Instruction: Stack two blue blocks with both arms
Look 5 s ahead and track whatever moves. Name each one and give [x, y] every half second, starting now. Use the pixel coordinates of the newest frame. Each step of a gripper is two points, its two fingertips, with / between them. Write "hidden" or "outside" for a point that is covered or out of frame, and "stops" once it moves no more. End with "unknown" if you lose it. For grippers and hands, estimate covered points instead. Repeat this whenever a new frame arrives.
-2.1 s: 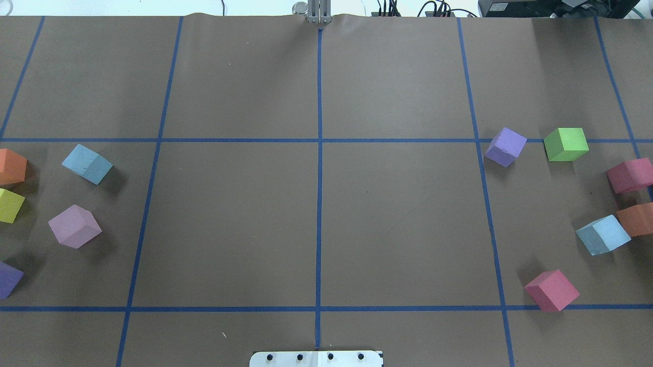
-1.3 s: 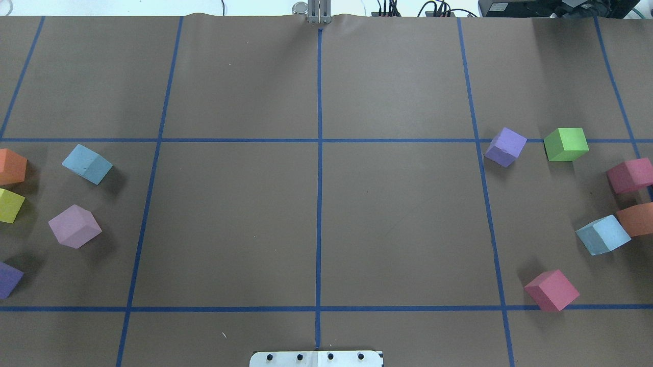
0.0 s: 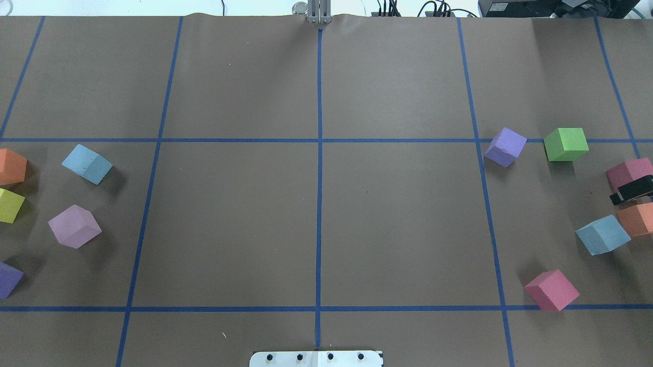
light blue block: [603, 236] [603, 236] [603, 236] [603, 236] [603, 236] [603, 236] [602, 236] [598, 233] [585, 217] [571, 201] [492, 156]
robot's right gripper: [614, 201]/[648, 194] [588, 225]/[623, 216] [592, 236]/[626, 224] [596, 242]/[628, 226] [592, 243]/[623, 225] [589, 242]/[619, 225] [589, 242]/[616, 226] [590, 241]/[611, 229] [588, 240]/[606, 230] [564, 211]/[581, 203] [486, 147]/[507, 142]

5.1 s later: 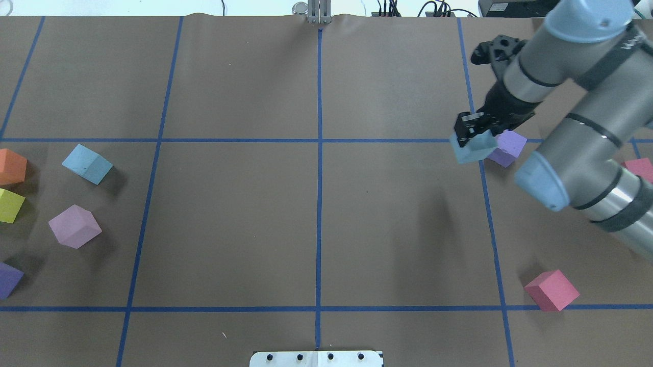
light blue block: [472, 145] [379, 166] [333, 177] [323, 186] [319, 191] stops
robot's left gripper: outside outside outside outside outside outside outside outside outside outside/[11, 84] [44, 101]/[71, 118]
robot's right gripper: [460, 145]/[483, 141] [362, 164]/[386, 161] [322, 177]/[344, 175] [310, 188]/[332, 187] [309, 191]/[331, 191] [307, 191]/[332, 191] [303, 181]/[341, 181] [387, 115]/[427, 115] [542, 74]/[581, 68] outside outside

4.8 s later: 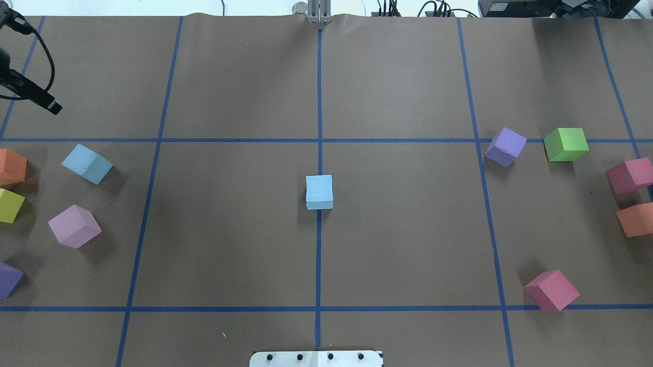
light blue block: [87, 164] [87, 164] [87, 164] [87, 164] [87, 164] [87, 164] [87, 164] [86, 164] [85, 164] [90, 160] [105, 153]
robot's left gripper: [29, 93]/[58, 110] [57, 110]/[84, 127] [67, 119]/[95, 135] [65, 125]/[95, 138] [70, 133]/[99, 145] [79, 146]/[105, 161] [76, 147]/[101, 163] [74, 147]/[100, 163] [77, 150]/[99, 163] [80, 152]/[99, 163] [100, 141]/[121, 149]

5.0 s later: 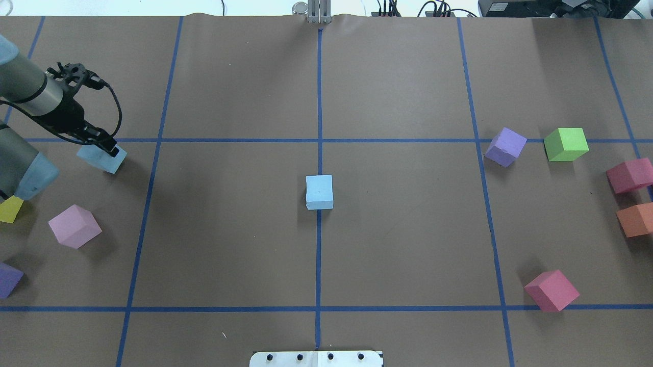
light blue block: [102, 154] [167, 140] [253, 174] [310, 182] [320, 180] [311, 174] [312, 174] [313, 175] stops
robot's left gripper: [98, 143]/[118, 151] [158, 133]/[183, 134] [238, 168]/[267, 165] [296, 181]/[325, 179] [306, 173]/[334, 173] [299, 166]/[326, 167] [299, 167]/[327, 167] [299, 168]/[326, 168] stops

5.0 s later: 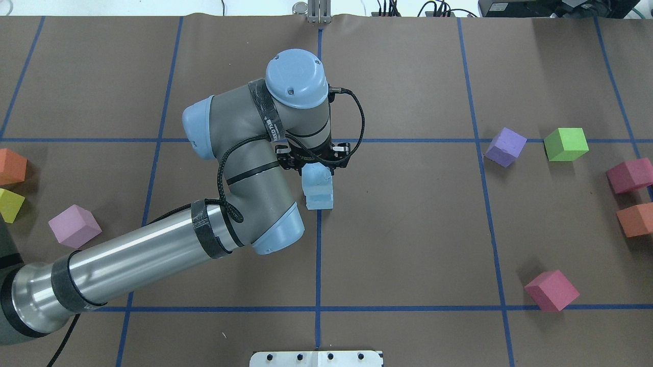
robot's left gripper: [303, 171]/[330, 171] [302, 172]/[329, 172] [303, 176]/[331, 176] [304, 179]/[332, 179] [300, 178]/[338, 178] [269, 144]/[311, 147] [109, 95]/[150, 102] outside outside outside outside

